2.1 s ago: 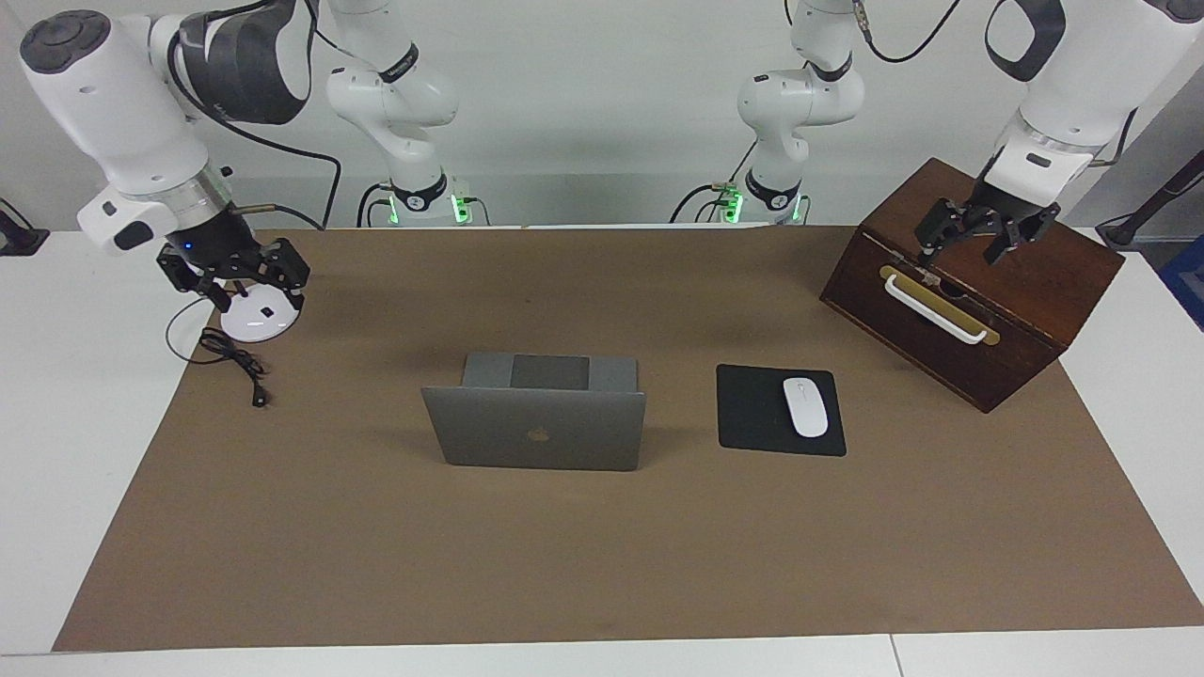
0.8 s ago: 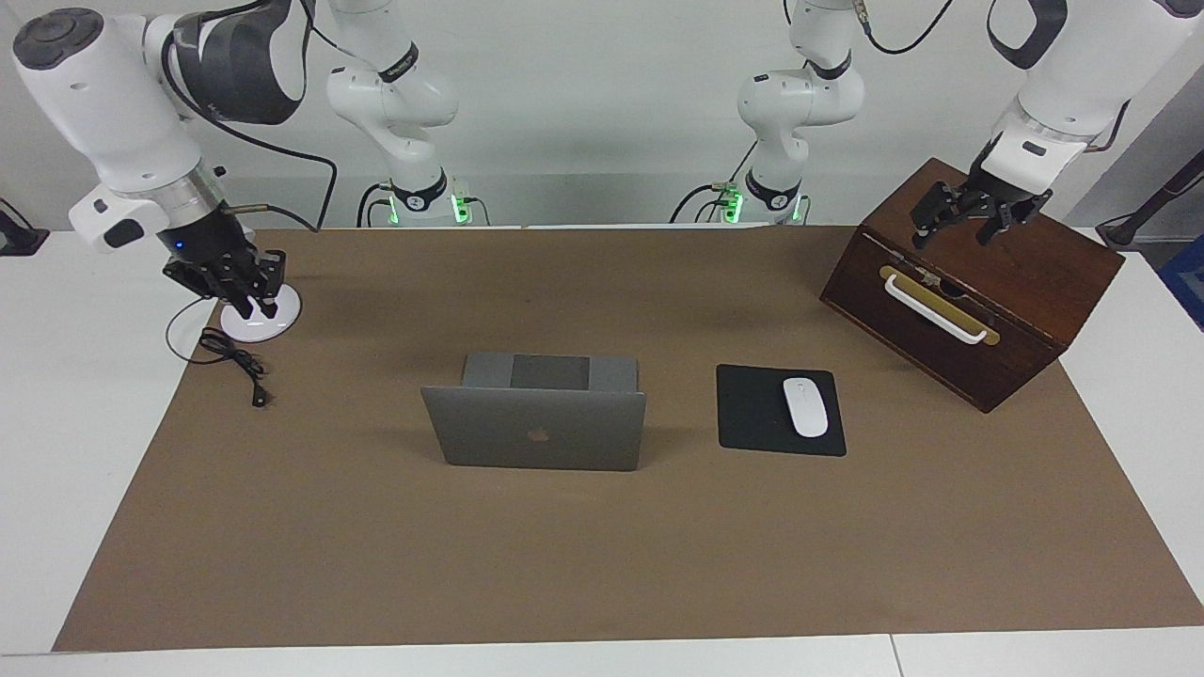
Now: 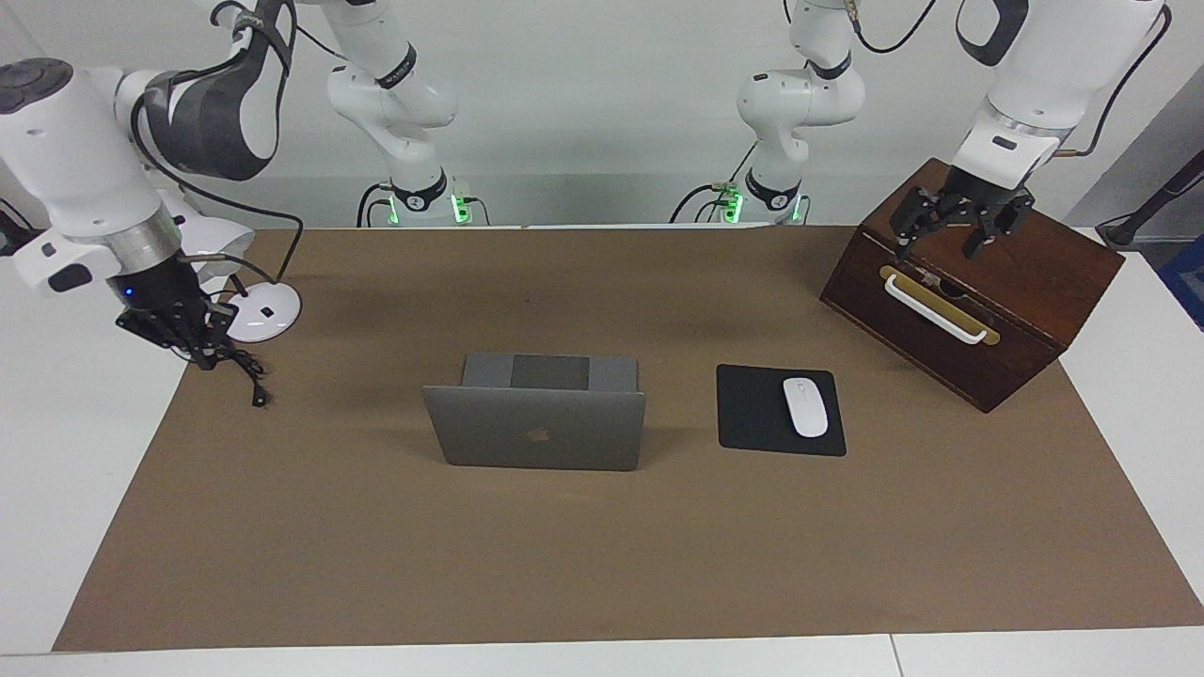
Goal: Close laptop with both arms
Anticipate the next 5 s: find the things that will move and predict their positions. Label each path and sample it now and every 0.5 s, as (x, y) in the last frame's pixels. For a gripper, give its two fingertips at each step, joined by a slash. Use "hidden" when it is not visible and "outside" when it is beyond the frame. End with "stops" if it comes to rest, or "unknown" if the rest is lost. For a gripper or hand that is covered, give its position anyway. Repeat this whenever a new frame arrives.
robot's left gripper: (902, 254)/(965, 252) (879, 260)/(938, 258) (899, 267)/(904, 267) (802, 295)/(803, 295) (740, 305)/(740, 305) (694, 301)/(694, 301) (655, 308)/(655, 308) (644, 336)/(644, 336) (639, 352)/(640, 353) (629, 370)/(629, 370) (633, 381)/(634, 382)
robot's right gripper: (209, 366)/(210, 366) (276, 463)/(276, 463) (412, 459)/(413, 459) (497, 435)/(498, 435) (503, 433)/(503, 433) (507, 442)/(507, 442) (512, 442)/(513, 442) (513, 443)/(514, 443) (513, 443)/(514, 443) (510, 435)/(510, 435) (515, 417)/(515, 417)

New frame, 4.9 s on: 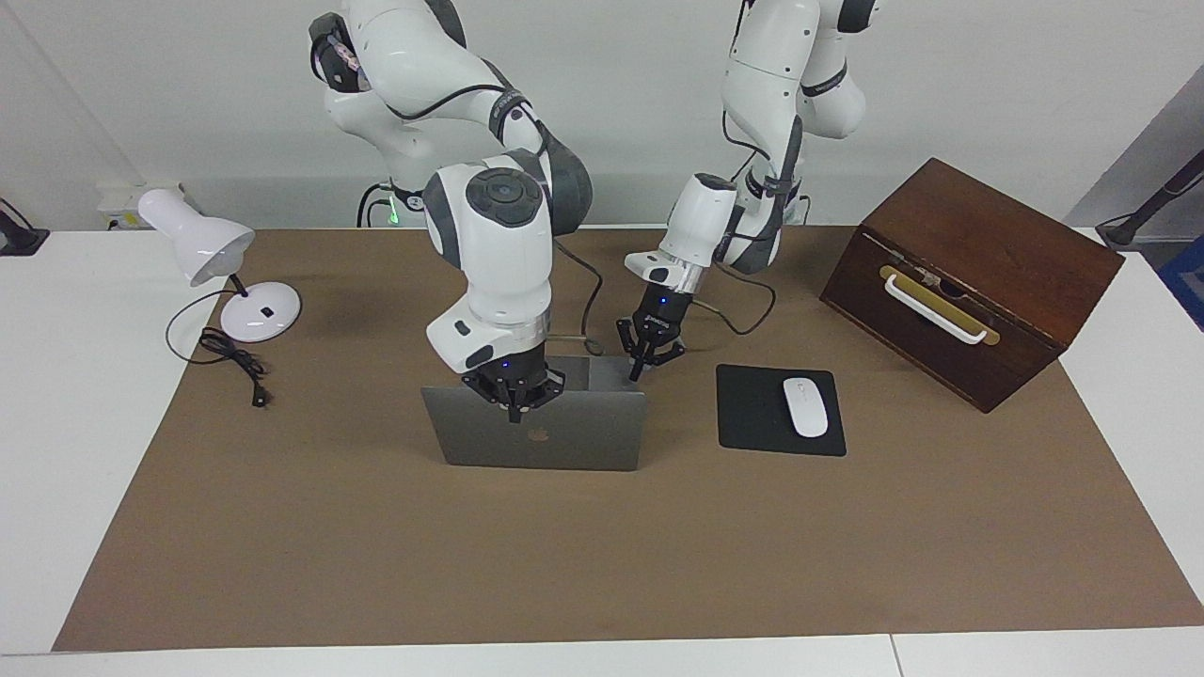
robot's right gripper: (514, 419)/(515, 419) (515, 417)/(516, 417) (519, 415)/(519, 415) (526, 410)/(526, 410) (527, 403)/(528, 403) (529, 398)/(530, 398) (536, 409)/(537, 409) (540, 413)/(540, 413) stops

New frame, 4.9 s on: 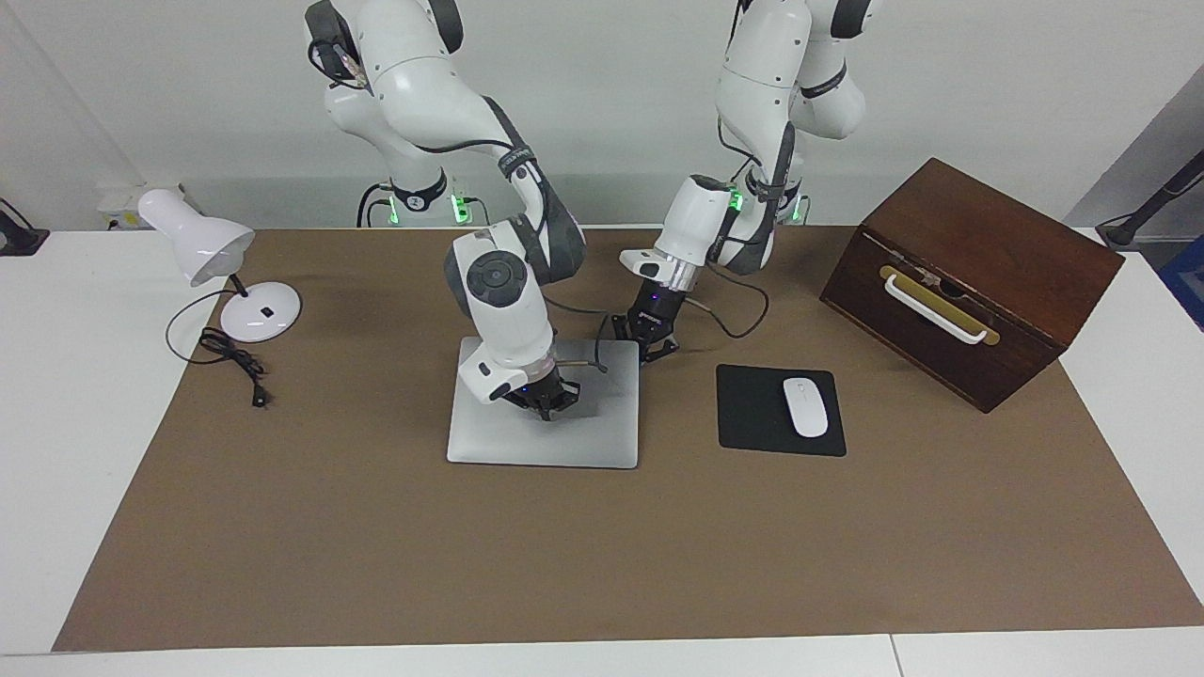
robot's left gripper: (627, 377)/(627, 377) (627, 377)/(627, 377) (627, 377)/(627, 377) (627, 377)/(628, 377) (634, 366)/(634, 366) (655, 335)/(655, 335) (718, 286)/(718, 286) (811, 257)/(811, 257) (875, 249)/(924, 254) (913, 249)/(979, 254) (913, 269)/(976, 270)
robot's right gripper: (547, 417)/(547, 417) (537, 408)/(537, 408) (442, 376)/(443, 376) (284, 314)/(284, 314) (204, 269)/(245, 270) (201, 265)/(269, 267) (211, 265)/(278, 266) (222, 265)/(290, 266) stops

